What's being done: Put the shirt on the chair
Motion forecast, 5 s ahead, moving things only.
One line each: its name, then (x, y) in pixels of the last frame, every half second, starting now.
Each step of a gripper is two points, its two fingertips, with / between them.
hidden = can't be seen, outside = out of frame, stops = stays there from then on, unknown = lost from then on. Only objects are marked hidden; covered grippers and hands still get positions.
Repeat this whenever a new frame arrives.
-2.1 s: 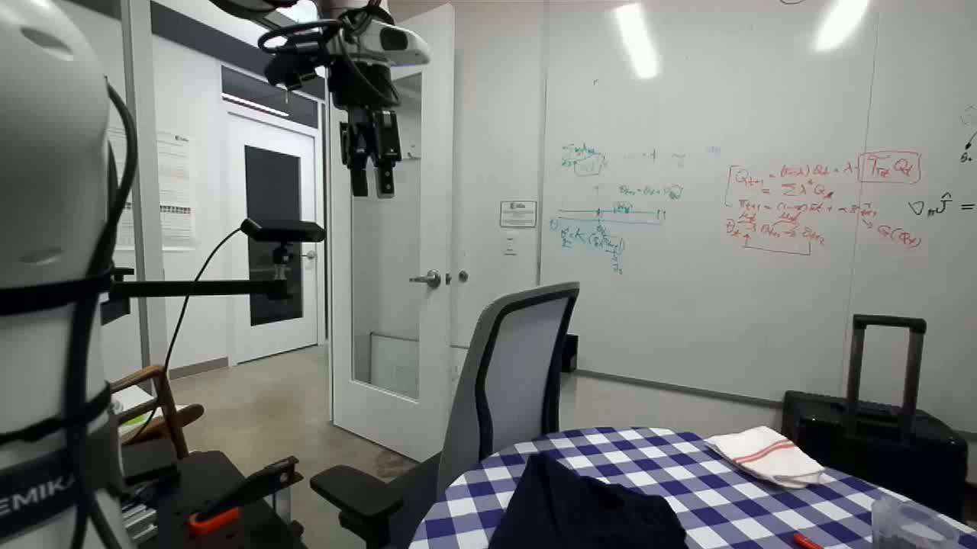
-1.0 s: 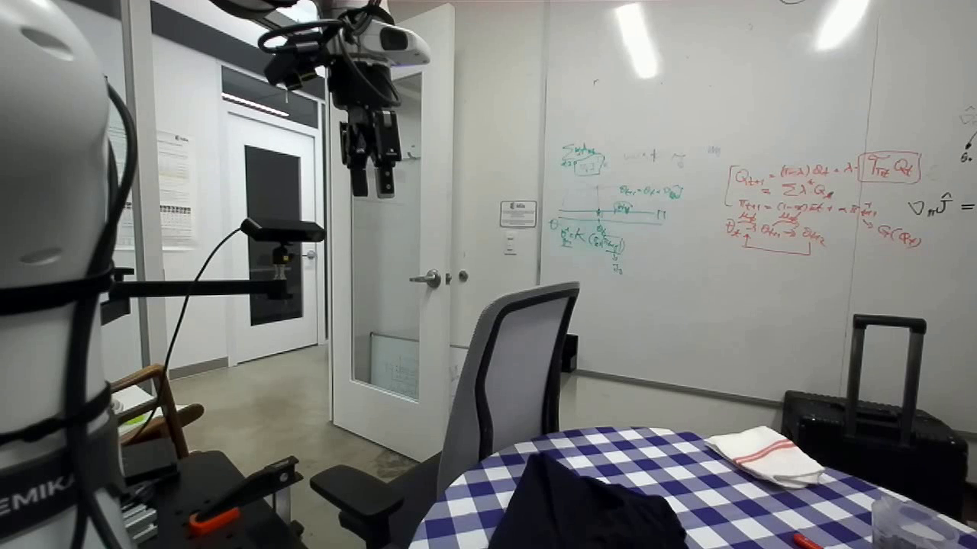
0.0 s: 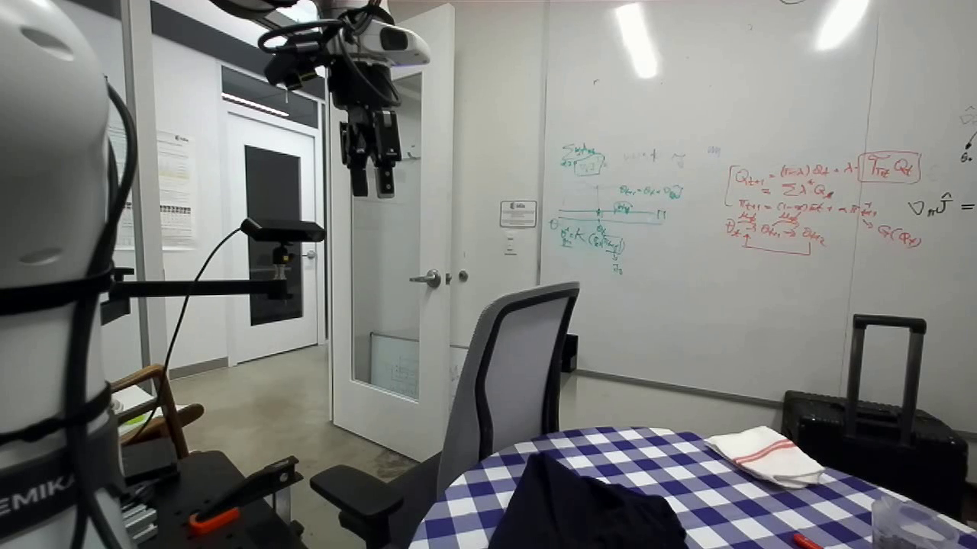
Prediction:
gripper: (389, 198)/(365, 197) (389, 198)/(365, 197) (389, 198)/(365, 197) (389, 198)/(365, 197) (389, 198)/(365, 197) (389, 198)/(365, 197) (478, 201)/(453, 204) (502, 213)/(478, 215) (525, 231)/(513, 235) (576, 274)/(558, 284) (594, 328)/(563, 325)

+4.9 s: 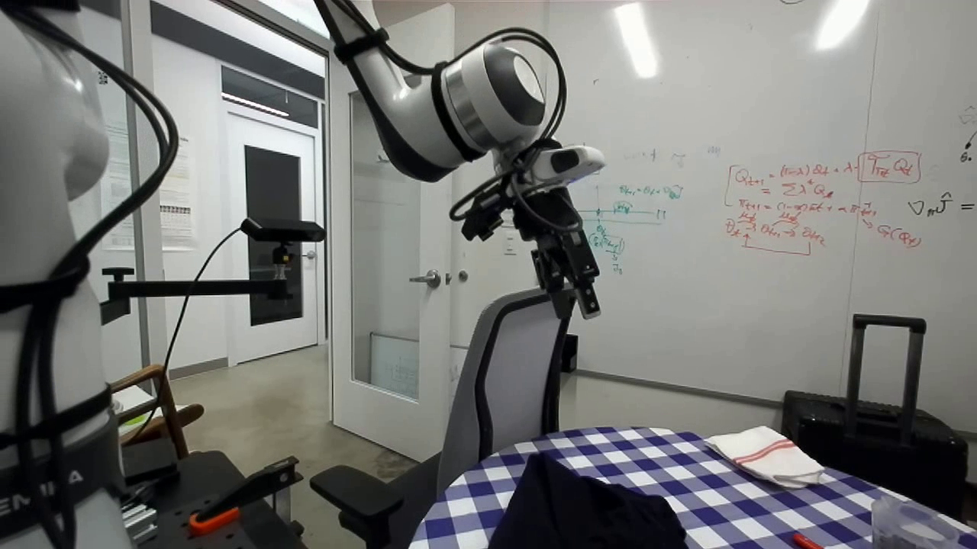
gripper: (593, 316)/(567, 317) (594, 333)/(562, 328) (605, 334)/(566, 335) (636, 359)/(582, 373) (666, 386)/(608, 400) (675, 417)/(615, 423) (659, 438)/(600, 438) (650, 465)/(589, 464) (647, 494)/(583, 493) (638, 500)/(604, 501) (621, 483)/(619, 484)

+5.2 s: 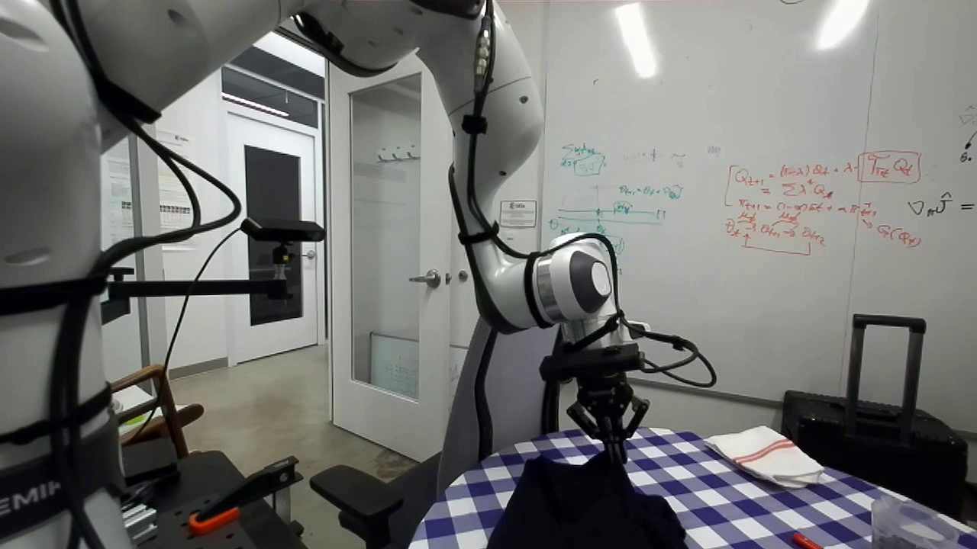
dark navy shirt: (588, 512) (598, 491) (643, 445) (641, 385) (639, 325) (624, 310) (601, 325) (579, 341) (570, 345) stops
gripper: (621, 465)/(617, 466) (641, 404)/(637, 404) (677, 315)/(674, 315) (687, 246)/(685, 247) (662, 163)/(660, 164) (585, 163)/(585, 163) (502, 213)/(501, 214) (465, 273)/(461, 275) (468, 266)/(448, 278) (514, 224)/(486, 241) (598, 215)/(564, 233)

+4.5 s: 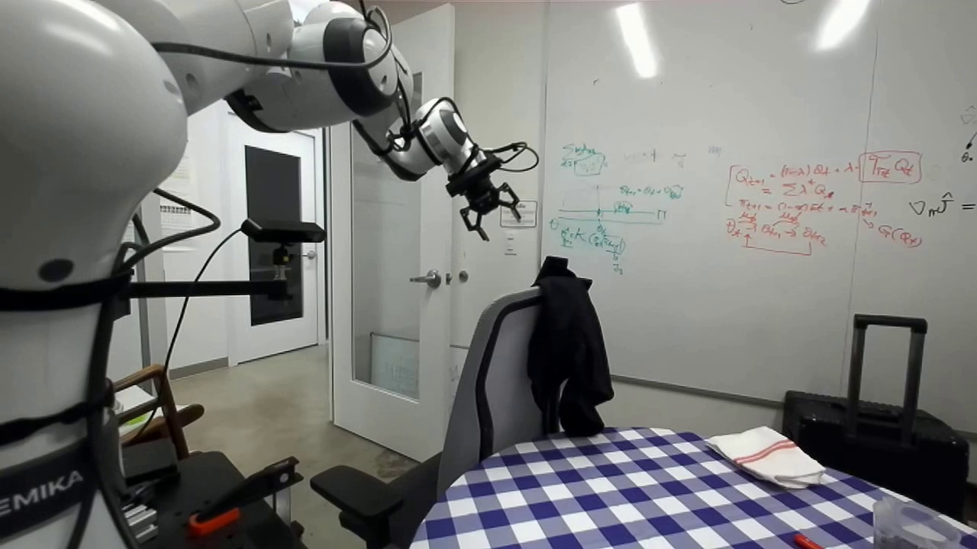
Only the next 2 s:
gripper: (519, 221)/(491, 239) (602, 218)/(567, 235) (652, 241)/(613, 255) (684, 265)/(638, 278) (686, 316)/(633, 318)

